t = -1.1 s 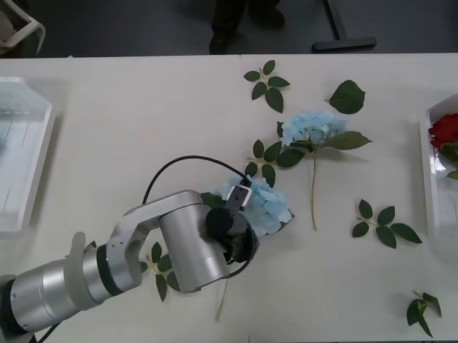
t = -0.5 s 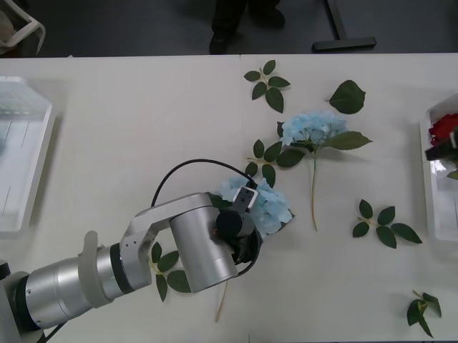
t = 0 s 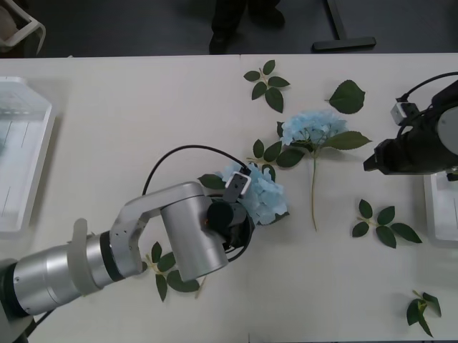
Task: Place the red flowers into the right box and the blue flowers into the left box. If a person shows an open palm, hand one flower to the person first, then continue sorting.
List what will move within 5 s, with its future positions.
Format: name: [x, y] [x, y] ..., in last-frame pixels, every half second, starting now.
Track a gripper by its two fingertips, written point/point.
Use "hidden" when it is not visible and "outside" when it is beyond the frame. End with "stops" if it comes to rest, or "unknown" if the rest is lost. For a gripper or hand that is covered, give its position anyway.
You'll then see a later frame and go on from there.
blue hydrangea flower: [242, 209] [131, 131] hidden hidden hidden hidden hidden hidden hidden hidden hidden
blue hydrangea flower: [319, 146] [319, 146] [319, 146] [319, 146] [315, 139] [305, 120] [295, 102] [248, 57] [220, 54] [219, 54] [214, 54]
left gripper: [228, 226]/[232, 228] [109, 139]/[113, 141] outside outside outside outside [59, 126]/[64, 131] [133, 143]/[140, 145] [218, 166]/[226, 167] [250, 164]/[258, 165] [247, 156]/[252, 157]
right gripper: [369, 160]/[364, 166] [318, 161]/[324, 166] [314, 161]/[320, 165] [311, 162]/[316, 165] [307, 156]/[311, 159] [302, 141]/[304, 144] [297, 126]/[296, 129] [247, 91]/[245, 94] [214, 91]/[212, 93] stops

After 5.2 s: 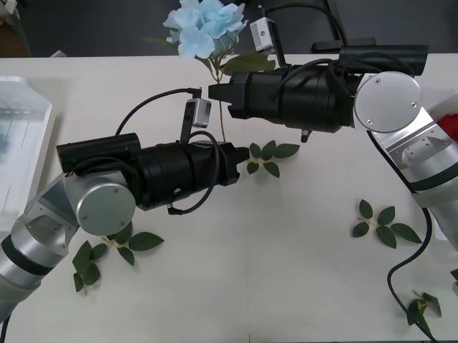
blue hydrangea flower: [213, 54] [169, 52] [70, 50] hidden hidden hidden [40, 157] [41, 158] stops
left gripper: [246, 153]/[250, 154] [203, 148]/[207, 150] [108, 138]/[111, 140] outside outside outside outside [74, 169]/[102, 169] [143, 181]/[176, 196] [147, 179]/[183, 206] [137, 169]/[153, 213]
right gripper: [212, 91]/[208, 92] [241, 94]/[231, 95] [309, 104]/[299, 120] [337, 98]/[336, 138] [345, 96]/[344, 139] stops

